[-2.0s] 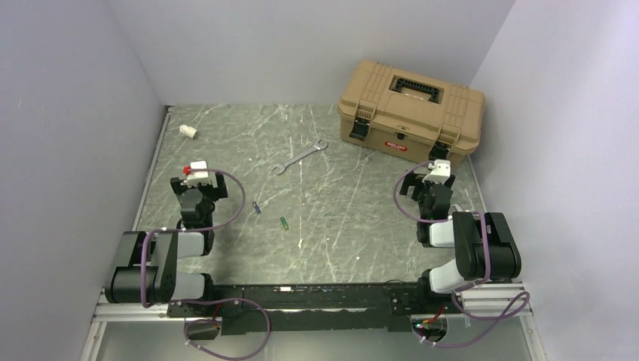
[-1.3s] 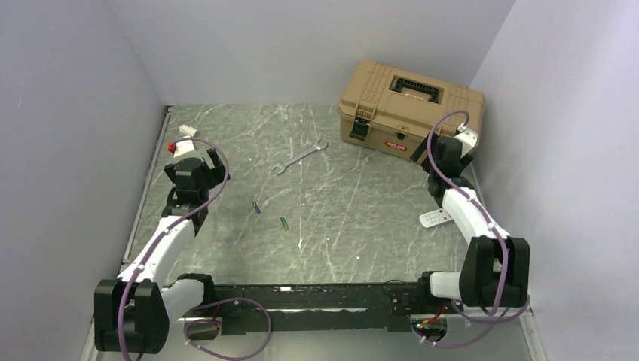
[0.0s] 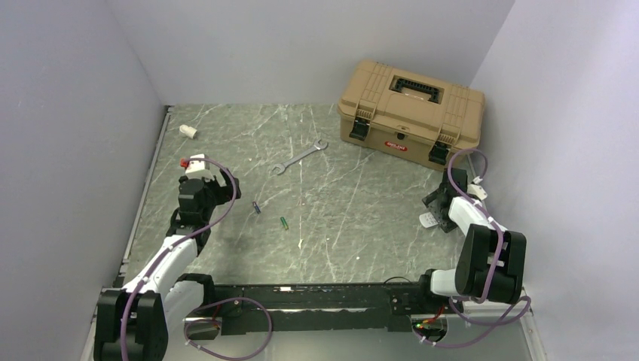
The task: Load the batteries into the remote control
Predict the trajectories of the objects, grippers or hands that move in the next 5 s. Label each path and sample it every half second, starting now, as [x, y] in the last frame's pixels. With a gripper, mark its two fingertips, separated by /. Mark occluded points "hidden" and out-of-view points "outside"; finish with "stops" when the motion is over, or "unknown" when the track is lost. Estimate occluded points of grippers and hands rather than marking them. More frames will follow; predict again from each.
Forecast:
white remote control: [439, 216] [431, 214] [369, 205] [330, 212] [319, 211] [318, 213] [315, 215] [313, 215] [312, 215] [312, 214] [316, 200]
robot's left gripper: [209, 185]/[236, 180] [213, 185]/[239, 179] [245, 181]/[269, 178] [274, 204]/[291, 196] [297, 204]/[311, 196] [304, 201]/[314, 195] [309, 197]/[310, 196] [306, 196]/[307, 196] [310, 195]/[311, 196] [308, 192]/[309, 193] [304, 187]/[307, 192]
robot's right gripper: [430, 208]/[443, 225] [424, 210]/[433, 221] [361, 207]/[373, 209] [324, 216]/[334, 211] [314, 217]/[322, 212] [312, 219]/[320, 213] [311, 221]/[318, 215] [309, 219]/[322, 207] [313, 227]/[321, 217] [314, 230]/[316, 225] [316, 230]/[317, 227]

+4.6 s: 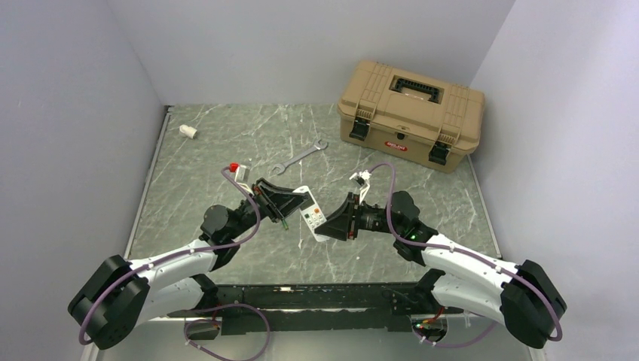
white remote control: [312, 213] [317, 197] [322, 183] [320, 188] [316, 191] [313, 191] [312, 192] [310, 193] [307, 197] [304, 203] [301, 209]
robot's left gripper: [308, 192]/[308, 193] [301, 185]/[307, 192] [291, 169]/[310, 166] [290, 180]/[316, 171] [295, 186]/[320, 177] [306, 184]/[316, 180] [306, 186]/[317, 181] [302, 188]/[320, 180] [310, 185]/[314, 183] [306, 192]/[312, 190] [297, 200]/[301, 199]
robot's right gripper: [315, 229]/[316, 226] [316, 227]/[317, 224] [329, 195]/[335, 192] [328, 207]/[335, 203] [325, 210]/[331, 205] [323, 206]/[329, 202] [318, 208]/[324, 203] [316, 207]/[323, 203] [317, 207]/[324, 203] [304, 217]/[322, 203] [313, 217]/[337, 198]

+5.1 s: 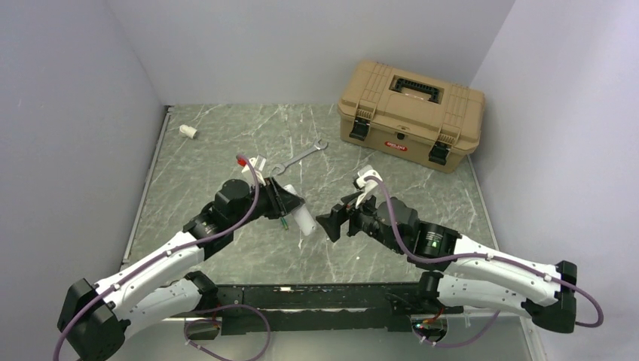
white remote control: [300, 210] [306, 206] [305, 205] [303, 205] [302, 205] [301, 206] [300, 211] [300, 223] [303, 233] stops
white battery cover: [306, 222] [312, 218] [311, 217] [309, 217] [308, 217] [307, 218] [306, 223] [304, 237] [306, 247] stops
robot's left gripper: [299, 200]/[303, 200] [308, 196]/[311, 196] [310, 195]/[313, 196] [307, 195]/[309, 195] [304, 191]/[308, 190] [304, 190]/[307, 189] [303, 195]/[306, 194] [303, 209]/[306, 209] [310, 222]/[312, 221] stops
robot's right gripper: [317, 217]/[341, 199] [308, 231]/[329, 212] [307, 230]/[323, 217] [306, 228]/[317, 219] [304, 228]/[315, 220] [304, 228]/[314, 220] [301, 223]/[317, 209] [312, 243]/[321, 219] [319, 252]/[319, 236] [317, 257]/[316, 243] [312, 265]/[310, 249]

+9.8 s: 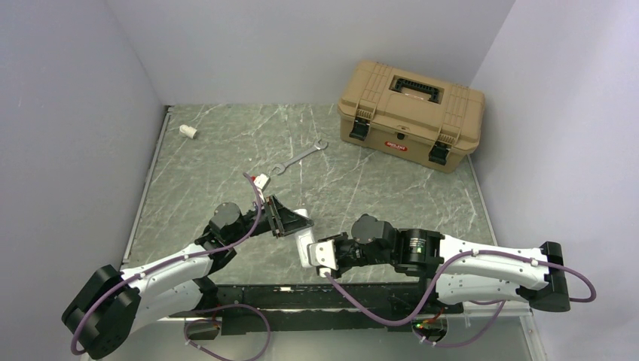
white remote control: [305, 238] [305, 238] [305, 238] [305, 240] [304, 241] [303, 242] [301, 243] [293, 240] [285, 237] [279, 234] [279, 235]
white battery cover: [308, 253] [307, 254] [306, 255] [308, 278] [311, 289] stops
robot's left gripper: [312, 222]/[313, 221] [312, 223]/[313, 222] [312, 223]/[313, 222] [312, 223]/[313, 222] [310, 228]/[312, 226] [309, 229]/[311, 227] [309, 228]/[311, 227] [306, 228]/[307, 227] [288, 222]/[290, 220] [281, 218]/[283, 217] [281, 221]/[283, 219]
robot's right gripper: [312, 260]/[310, 248] [313, 261]/[311, 247] [314, 262]/[312, 248] [315, 263]/[312, 247] [317, 261]/[316, 243] [316, 261]/[316, 243] [316, 261]/[316, 243] [315, 261]/[315, 244] [305, 284]/[309, 272] [313, 289]/[328, 275] [317, 297]/[329, 285]

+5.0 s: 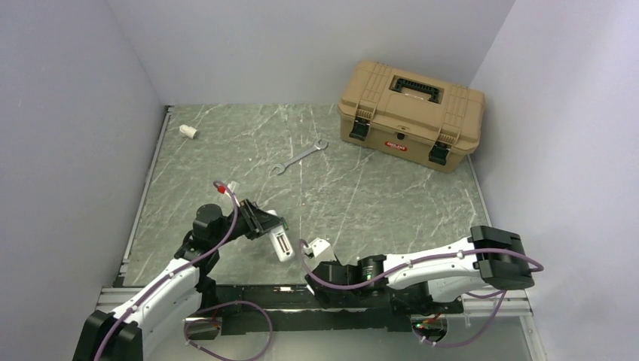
white remote control: [279, 235] [279, 235] [278, 237] [277, 237] [276, 236] [272, 236] [266, 233] [257, 231] [248, 231] stops
white battery cover: [316, 290] hidden hidden hidden [313, 271] hidden [330, 244] stops
robot's left gripper: [281, 221]/[283, 219] [281, 222]/[283, 220] [280, 223]/[282, 221] [280, 223]/[282, 221] [278, 221]/[280, 220] [274, 222]/[276, 220] [267, 219]/[269, 217] [249, 212]/[252, 210] [247, 216]/[250, 214] stops
robot's right gripper: [316, 296]/[329, 284] [313, 299]/[323, 289] [315, 300]/[324, 291] [317, 297]/[323, 291] [313, 273]/[320, 268] [326, 252]/[342, 244] [320, 239]/[339, 229] [291, 228]/[307, 219] [281, 223]/[291, 218] [280, 226]/[286, 223] [284, 226]/[286, 224]

